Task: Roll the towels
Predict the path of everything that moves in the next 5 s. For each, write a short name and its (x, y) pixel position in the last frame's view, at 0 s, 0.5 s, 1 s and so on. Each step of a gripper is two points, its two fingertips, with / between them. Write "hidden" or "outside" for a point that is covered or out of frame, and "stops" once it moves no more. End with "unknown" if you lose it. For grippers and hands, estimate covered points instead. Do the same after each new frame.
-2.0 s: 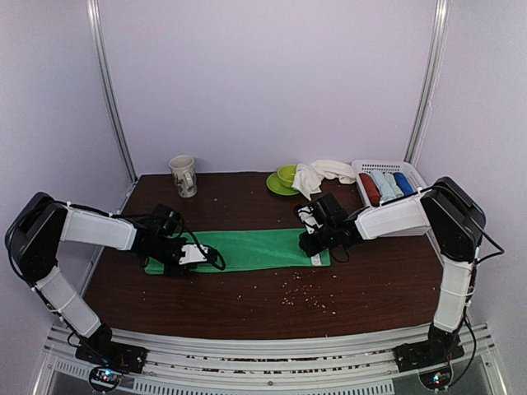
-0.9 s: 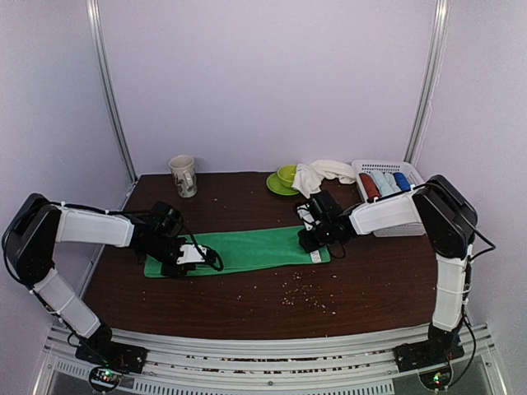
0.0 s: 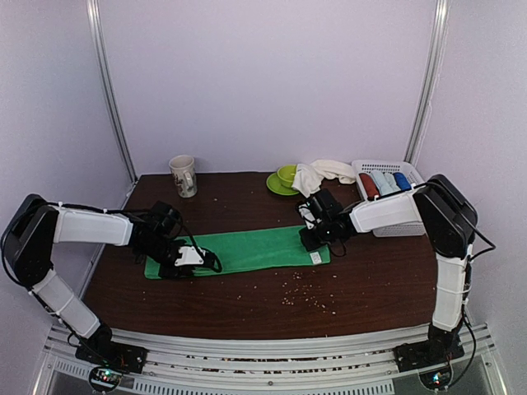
green towel: (237, 252) (237, 252) (237, 252) (238, 252) (239, 252) (239, 252) (239, 252) (243, 251) (275, 248) (268, 250) (257, 253)
left gripper: (194, 272)/(181, 276) (186, 255)/(173, 259) (169, 248)/(155, 259) (167, 249)/(152, 261) (163, 258)/(149, 268) (161, 266)/(146, 277) (160, 267)/(146, 277) (159, 264)/(143, 275) stops
right gripper: (300, 240)/(309, 251) (301, 233)/(311, 243) (292, 246)/(302, 256) (298, 249)/(308, 259) (314, 233)/(322, 242) (316, 239)/(324, 245) (315, 240)/(323, 246) (321, 238)/(326, 242) (352, 221)/(356, 224) (299, 222)/(304, 225) (247, 236)/(252, 239)

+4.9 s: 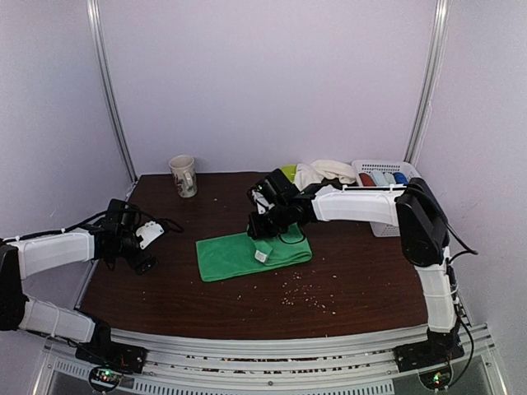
green towel: (258, 253) (253, 253) (248, 254) (245, 254) stops
left gripper: (157, 262)/(141, 274) (157, 262)/(141, 274) (157, 262)/(141, 275) (157, 262)/(142, 275) (169, 237)/(153, 249) (190, 225)/(174, 235) (210, 233)/(194, 238) (209, 237)/(195, 241) (210, 243)/(198, 245) (206, 242)/(198, 245) (206, 246)/(199, 249)
right gripper: (249, 235)/(254, 239) (234, 238)/(239, 242) (220, 241)/(224, 245) (208, 249)/(214, 252) (205, 244)/(220, 253) (223, 249)/(240, 262) (258, 248)/(272, 265) (281, 223)/(290, 243) (278, 234)/(287, 253) (279, 243)/(289, 263) (279, 241)/(289, 259)

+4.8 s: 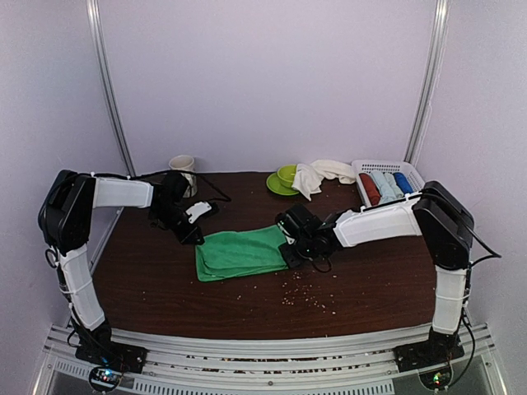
left gripper: (203, 241)/(198, 244) (209, 252)/(200, 255) (215, 263)/(201, 266) (212, 272)/(200, 276) (212, 271)/(201, 275) (212, 269)/(202, 273) (210, 274)/(199, 278) (207, 276)/(196, 281) stops
right gripper: (279, 249)/(291, 268) (278, 232)/(287, 248) (277, 218)/(284, 230) (268, 231)/(274, 242) stops

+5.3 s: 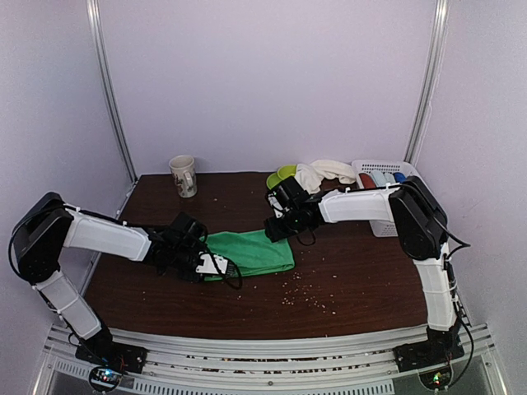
left gripper: (207, 277)/(198, 282) (208, 265)/(200, 269) (200, 274)/(190, 279) (197, 279)/(189, 284) (194, 283)/(188, 288) (197, 283)/(185, 288) (210, 234)/(191, 242) (212, 238)/(193, 248) (212, 244)/(194, 254) (208, 226)/(186, 237) (215, 261)/(193, 270)
right gripper: (266, 231)/(273, 242) (266, 231)/(273, 242) (268, 230)/(274, 240) (270, 232)/(276, 243) (270, 234)/(276, 244) (277, 227)/(285, 239) (277, 239)/(290, 249) (275, 252)/(289, 261) (272, 263)/(287, 270) (266, 236)/(280, 245) (267, 238)/(278, 244)

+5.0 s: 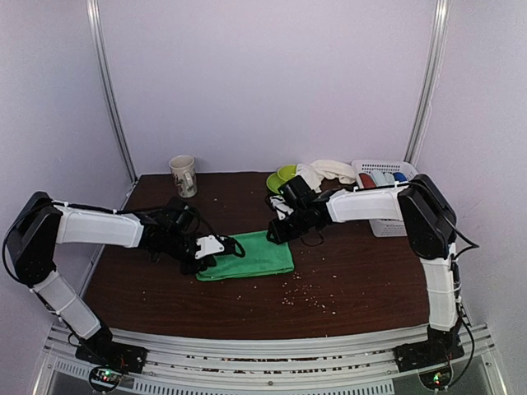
green towel: (243, 255) (243, 254) (243, 253) (242, 251) (241, 250) (232, 262) (223, 267) stops
left gripper: (216, 264)/(194, 273) (211, 270)/(194, 277) (205, 275)/(195, 280) (196, 269)/(185, 274) (188, 263)/(175, 268) (181, 245)/(166, 252) (181, 230)/(164, 242) (183, 237)/(168, 249) stops
right gripper: (267, 238)/(278, 244) (271, 236)/(281, 242) (276, 234)/(285, 240) (275, 234)/(285, 243) (274, 234)/(284, 246) (267, 257)/(280, 273) (257, 252)/(268, 268) (232, 229)/(240, 242) (230, 234)/(240, 250) stops

